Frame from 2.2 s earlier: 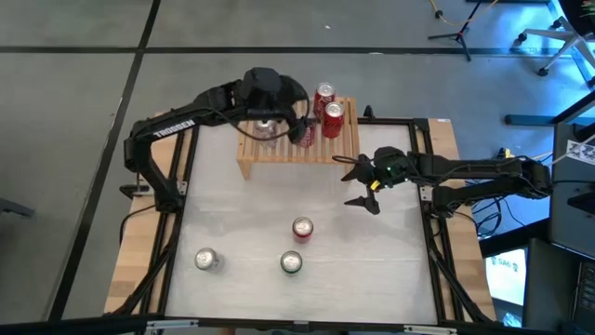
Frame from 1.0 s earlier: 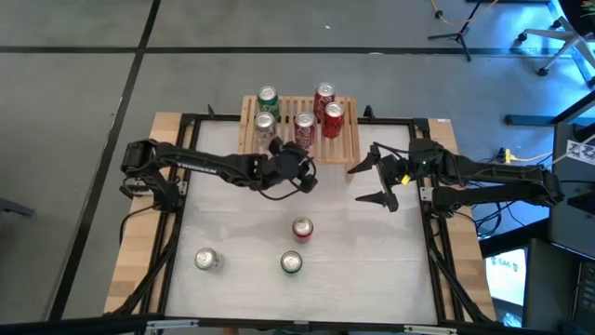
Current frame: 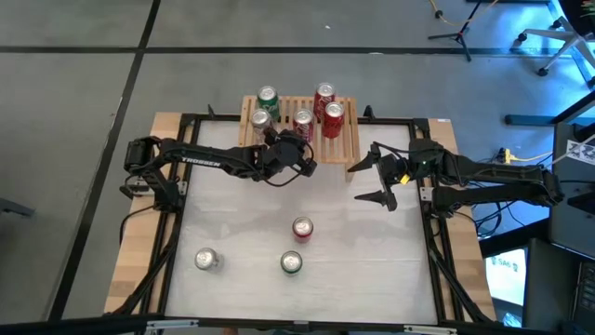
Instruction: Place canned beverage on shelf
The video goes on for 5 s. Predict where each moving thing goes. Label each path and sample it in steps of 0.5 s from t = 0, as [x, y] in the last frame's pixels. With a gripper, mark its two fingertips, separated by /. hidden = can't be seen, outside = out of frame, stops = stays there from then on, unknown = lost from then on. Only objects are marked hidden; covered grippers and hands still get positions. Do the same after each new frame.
dark red soda can: [303, 126] [303, 126] [303, 126] [303, 126] [303, 126] [300, 123] [299, 121] [299, 121] [299, 117] stops
robot's left gripper: [306, 141]/[306, 141] [314, 144]/[314, 144] [316, 134]/[316, 134] [309, 139]/[309, 139] [310, 146]/[310, 146] [307, 138]/[307, 138] [307, 138]/[307, 138] [307, 138]/[307, 138] [303, 130]/[303, 130] [302, 127]/[302, 127] [305, 134]/[305, 134]

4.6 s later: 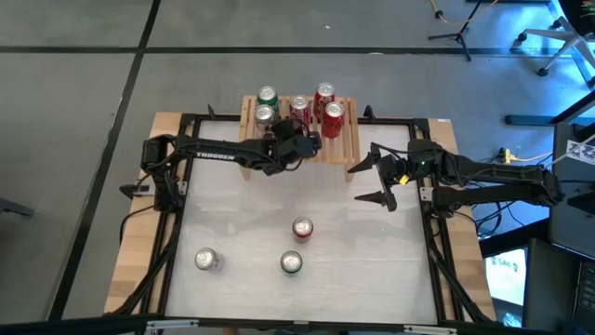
robot's left gripper: [302, 128]/[302, 128] [305, 135]/[305, 135] [306, 136]/[306, 136] [306, 131]/[306, 131] [303, 126]/[303, 126] [304, 126]/[304, 126] [306, 130]/[306, 130] [307, 124]/[307, 124] [312, 124]/[312, 124] [308, 122]/[308, 122] [304, 115]/[304, 115]

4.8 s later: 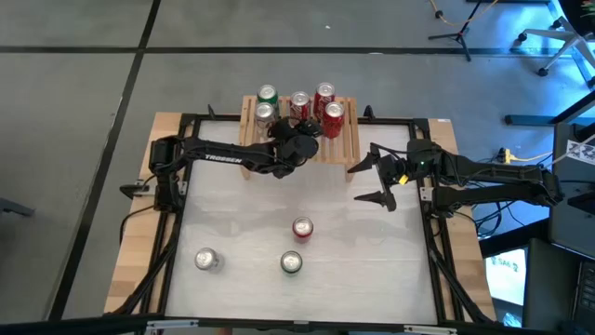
robot's left gripper: [305, 119]/[305, 119] [303, 112]/[303, 112] [302, 110]/[302, 110] [304, 113]/[304, 113] [303, 111]/[303, 111] [303, 111]/[303, 111] [303, 108]/[303, 108] [303, 108]/[303, 108] [310, 118]/[310, 118] [317, 140]/[317, 140] [338, 181]/[338, 181]

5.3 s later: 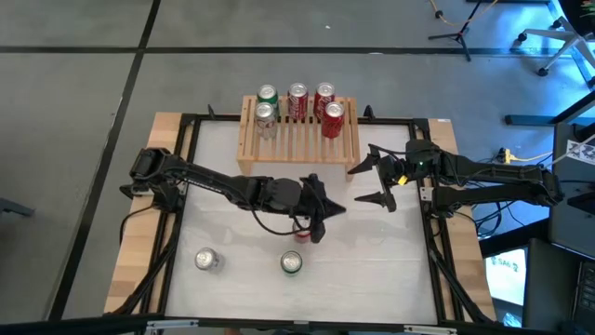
robot's left gripper: [345, 210]/[345, 210] [345, 208]/[345, 208] [345, 206]/[346, 214] [342, 205]/[344, 217] [335, 208]/[337, 220] [335, 207]/[338, 219] [335, 206]/[338, 218] [336, 206]/[338, 218] [332, 201]/[337, 224] [333, 202]/[338, 226] [310, 200]/[324, 219]

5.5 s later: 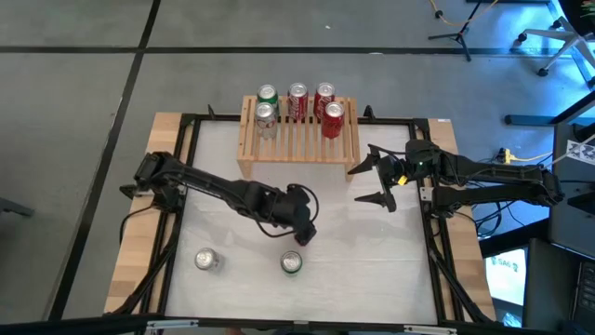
robot's left gripper: [297, 209]/[313, 227] [299, 219]/[314, 239] [300, 215]/[316, 234] [299, 213]/[313, 234] [298, 210]/[311, 231] [297, 213]/[307, 236] [299, 217]/[307, 241] [300, 217]/[308, 240] stops

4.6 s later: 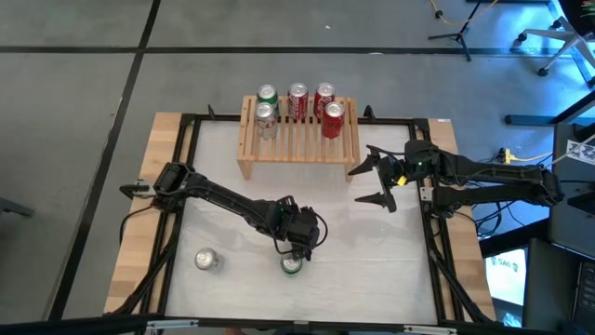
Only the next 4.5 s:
dark red soda can: hidden hidden hidden hidden hidden hidden [312, 146] [307, 133] [302, 120] [301, 117]
robot's left gripper: [301, 219]/[307, 236] [301, 218]/[307, 235] [311, 207]/[317, 226] [314, 193]/[320, 212] [316, 178]/[322, 198] [316, 157]/[322, 177] [309, 135]/[316, 153] [302, 118]/[310, 134] [297, 108]/[305, 123] [294, 109]/[303, 124]

